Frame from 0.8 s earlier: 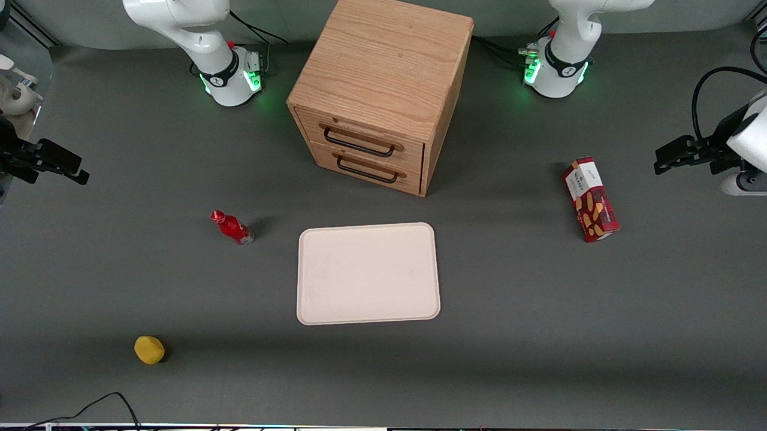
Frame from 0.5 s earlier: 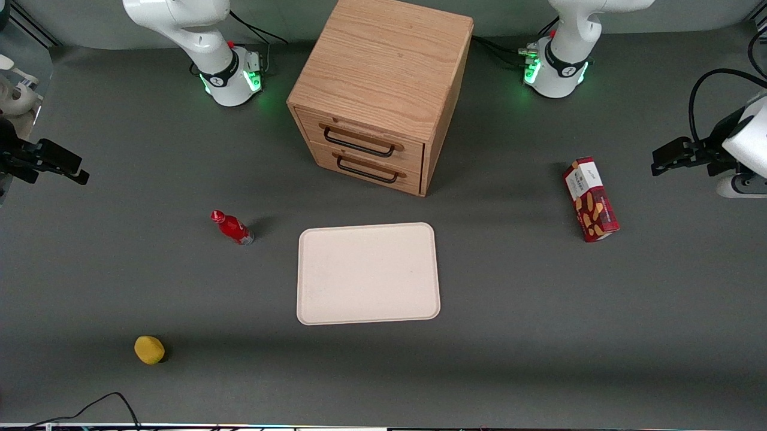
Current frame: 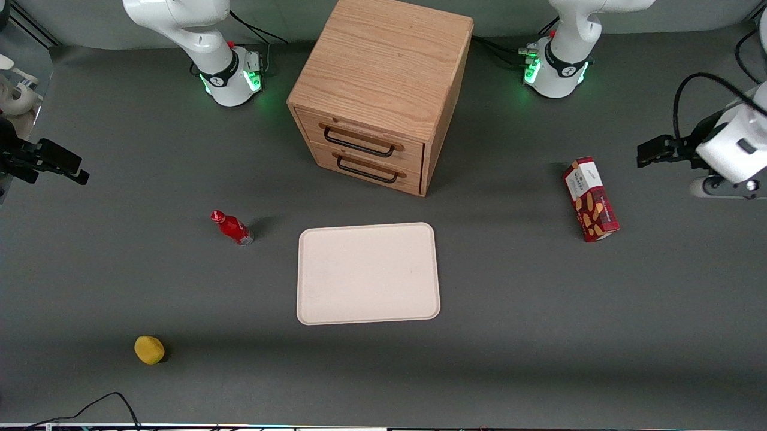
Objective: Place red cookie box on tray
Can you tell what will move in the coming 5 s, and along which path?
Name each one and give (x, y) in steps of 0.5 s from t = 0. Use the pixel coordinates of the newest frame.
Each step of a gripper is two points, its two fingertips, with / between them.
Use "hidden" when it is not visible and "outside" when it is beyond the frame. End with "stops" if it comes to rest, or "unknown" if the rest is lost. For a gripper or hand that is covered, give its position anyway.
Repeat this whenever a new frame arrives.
red cookie box: (591, 200) (591, 200) (591, 200) (591, 200) (590, 195) (588, 186) (567, 178) (533, 172) (473, 220) (424, 253) (401, 247)
gripper: (640, 163)/(690, 164) (613, 185)/(653, 183) (599, 191)/(634, 185) (586, 206)/(618, 199) (586, 211)/(606, 207) (587, 200)/(594, 198) (603, 176)/(611, 174) (551, 170)/(560, 168) (472, 228)/(482, 224) (418, 254)/(426, 250) (399, 245)/(404, 243)

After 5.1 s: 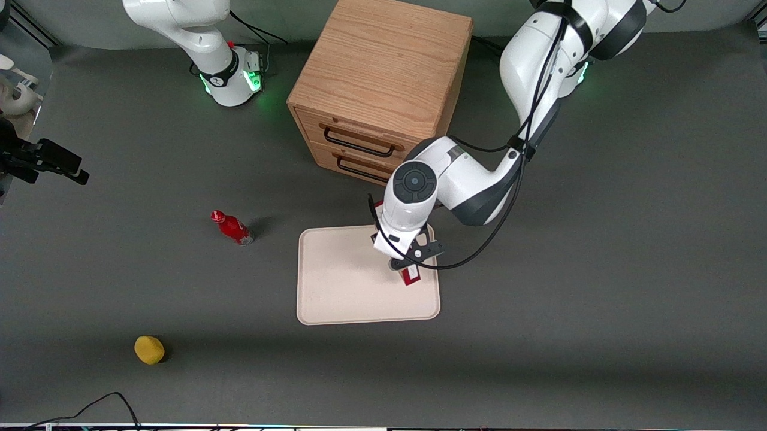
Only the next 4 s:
red cookie box: (397, 243) (391, 245) (392, 251) (402, 261) stops
gripper: (394, 243)/(399, 241) (390, 249)/(396, 247) (392, 258)/(399, 256) (405, 268)/(412, 266) (398, 271)/(421, 264) (409, 259)/(444, 248) (469, 213)/(512, 209) (582, 169)/(632, 170) (664, 151)/(715, 154)

